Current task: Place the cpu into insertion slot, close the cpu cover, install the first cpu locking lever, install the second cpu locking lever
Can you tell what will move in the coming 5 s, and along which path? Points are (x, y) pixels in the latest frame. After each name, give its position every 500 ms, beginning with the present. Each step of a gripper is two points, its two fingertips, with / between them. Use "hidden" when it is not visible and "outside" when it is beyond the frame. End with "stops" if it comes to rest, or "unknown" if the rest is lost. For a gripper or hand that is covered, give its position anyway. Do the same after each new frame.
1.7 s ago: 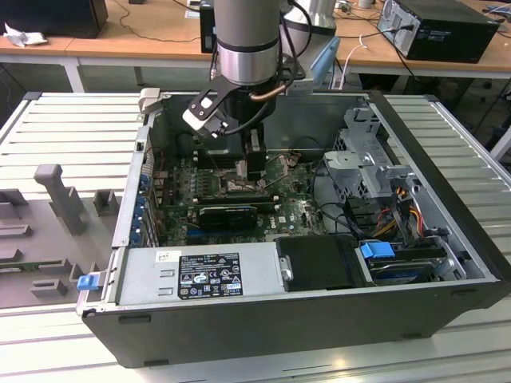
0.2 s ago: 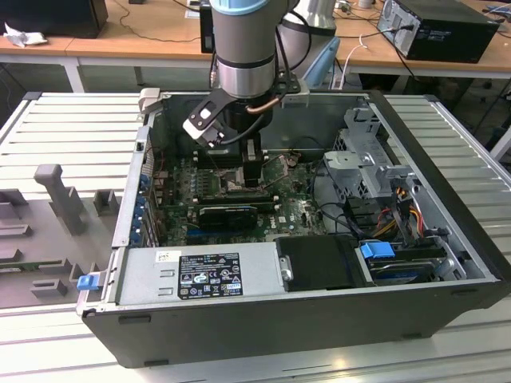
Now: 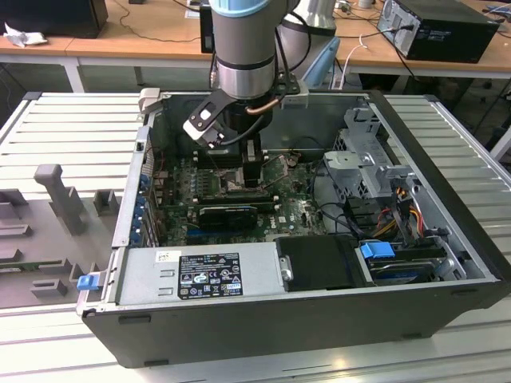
silver CPU chip: (250, 178) (245, 179) (243, 179) stops
gripper: (251, 188)/(249, 171) (246, 185)/(244, 169) (243, 189)/(241, 173) stops

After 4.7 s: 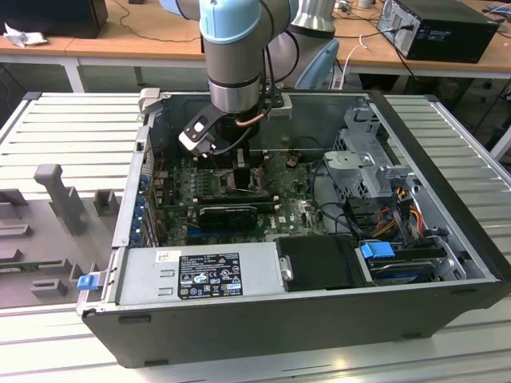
gripper: (242, 192)/(240, 174) (242, 191)/(240, 172) (242, 188)/(240, 174) (241, 183)/(241, 180) (241, 181)/(241, 181) (241, 181)/(241, 181) (241, 180)/(241, 180) (242, 179)/(242, 179) stops

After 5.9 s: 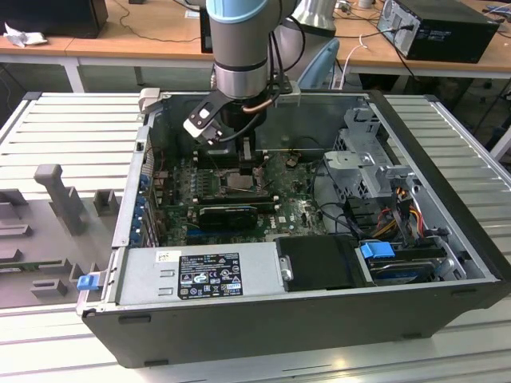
gripper: (246, 175)/(246, 175) (247, 169)/(247, 169) (250, 169)/(250, 168) (252, 169)/(252, 168) (254, 168)/(254, 168) (255, 166)/(255, 166) (255, 164)/(255, 164) (259, 164)/(259, 163) (260, 163)/(260, 163) (263, 162)/(263, 162) (264, 161)/(264, 161)

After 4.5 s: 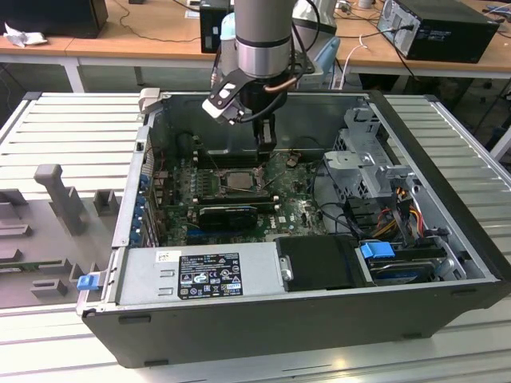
gripper: (263, 162)/(263, 162) (264, 161)/(264, 161) (265, 158)/(265, 158) (270, 158)/(269, 158) (276, 158)/(276, 157) (285, 157)/(285, 157) (291, 157)/(291, 157) (293, 160)/(293, 159) (292, 163)/(292, 163) (290, 166)/(290, 165) (288, 166)/(288, 166)

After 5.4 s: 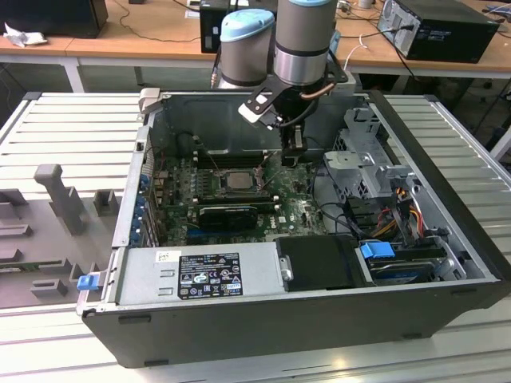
gripper: (286, 166)/(286, 166) (284, 166)/(283, 166) (281, 166)/(281, 166) (279, 166)/(279, 166) (278, 166)/(278, 166) (277, 166)/(277, 166) (276, 166)/(276, 166) stops

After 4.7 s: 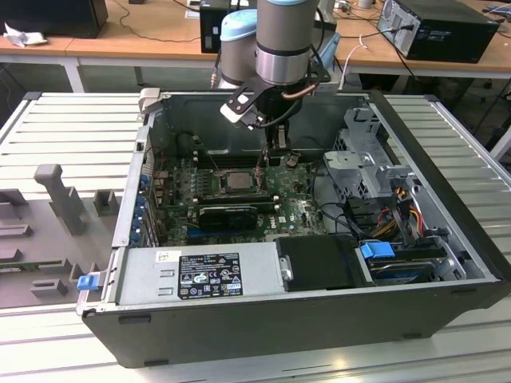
metal CPU cover frame: (262, 167) (261, 167) (261, 167) (260, 167) (256, 168) (245, 177) (240, 180) stops
gripper: (273, 167)/(273, 166) (272, 167)/(272, 166) (270, 167)/(270, 166) (269, 167)/(269, 166) (267, 167)/(267, 166) (267, 167)/(267, 166) (266, 167)/(266, 167) (263, 167)/(263, 167) (260, 167)/(260, 167) (255, 169)/(255, 168) (251, 172)/(251, 172)

